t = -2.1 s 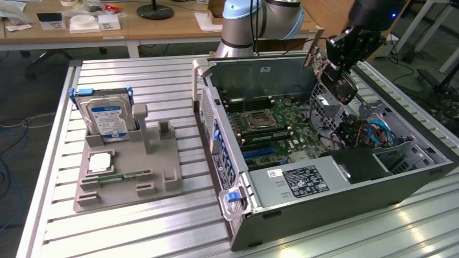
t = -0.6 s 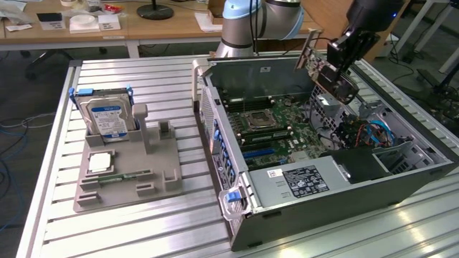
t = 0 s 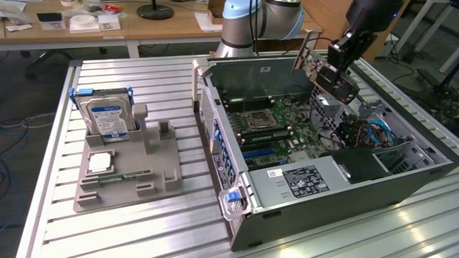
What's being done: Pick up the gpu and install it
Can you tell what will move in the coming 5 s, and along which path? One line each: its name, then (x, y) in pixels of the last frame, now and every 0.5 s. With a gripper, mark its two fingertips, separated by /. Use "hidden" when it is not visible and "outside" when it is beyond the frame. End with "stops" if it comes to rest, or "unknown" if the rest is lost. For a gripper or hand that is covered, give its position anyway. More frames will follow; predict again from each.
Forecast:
graphics card: (328, 75) (327, 75) (326, 76) (325, 76) (324, 76) (323, 77) (323, 77) (322, 78) stops

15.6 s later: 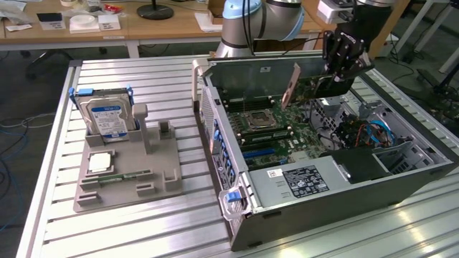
graphics card: (316, 87) (314, 88) (313, 89) (312, 90) (311, 90) (310, 91) (309, 91) (308, 91) (307, 92) stops
gripper: (326, 82)/(330, 86) (325, 83)/(329, 88) (323, 85)/(327, 90) (323, 85)/(327, 90) (322, 85)/(326, 90) (321, 86)/(325, 90) (320, 86)/(323, 90) (319, 86)/(323, 91) stops

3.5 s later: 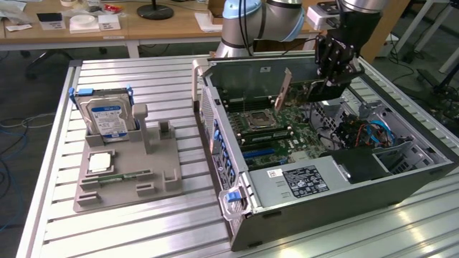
gripper: (319, 86)/(323, 91) (320, 87)/(323, 92) (320, 87)/(323, 92) (317, 88)/(320, 93) (315, 89)/(319, 94) (315, 90)/(319, 95) stops

